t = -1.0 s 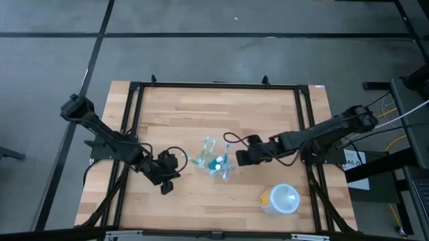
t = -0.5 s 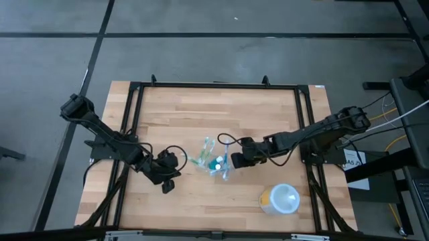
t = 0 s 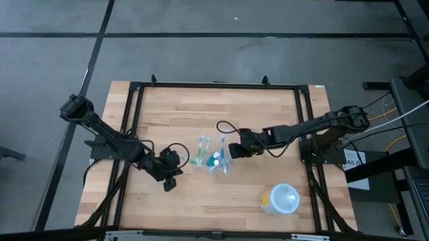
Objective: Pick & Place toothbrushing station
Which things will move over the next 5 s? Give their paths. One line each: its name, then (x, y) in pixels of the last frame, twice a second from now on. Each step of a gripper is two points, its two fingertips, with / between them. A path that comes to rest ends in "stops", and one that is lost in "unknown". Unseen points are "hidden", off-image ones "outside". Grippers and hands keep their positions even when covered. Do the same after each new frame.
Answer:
robot's left gripper: (183, 173)/(183, 173) (184, 169)/(184, 169) (187, 162)/(187, 162) (190, 159)/(190, 159) (193, 155)/(193, 155) (195, 152)/(195, 152) (189, 138)/(189, 138) (169, 122)/(169, 122) (161, 118)/(161, 118) (165, 126)/(165, 127) (168, 131)/(168, 131)
robot's right gripper: (233, 156)/(233, 156) (235, 158)/(235, 158) (236, 156)/(236, 156) (240, 152)/(240, 152) (240, 151)/(240, 151) (240, 150)/(240, 150) (258, 133)/(258, 133) (271, 124)/(271, 124) (276, 119)/(276, 119) (281, 113)/(281, 113) (284, 109)/(284, 109)

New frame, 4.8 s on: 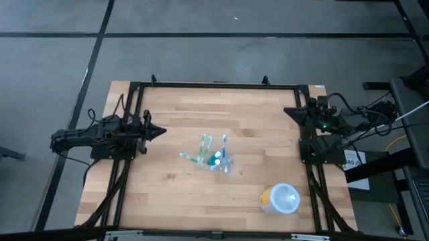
robot's right gripper: (284, 110)/(284, 110) (284, 110)/(284, 110) (283, 117)/(283, 117) (271, 138)/(271, 138) (271, 151)/(271, 151) (276, 151)/(276, 151) (275, 155)/(275, 155) (270, 145)/(270, 145) stops

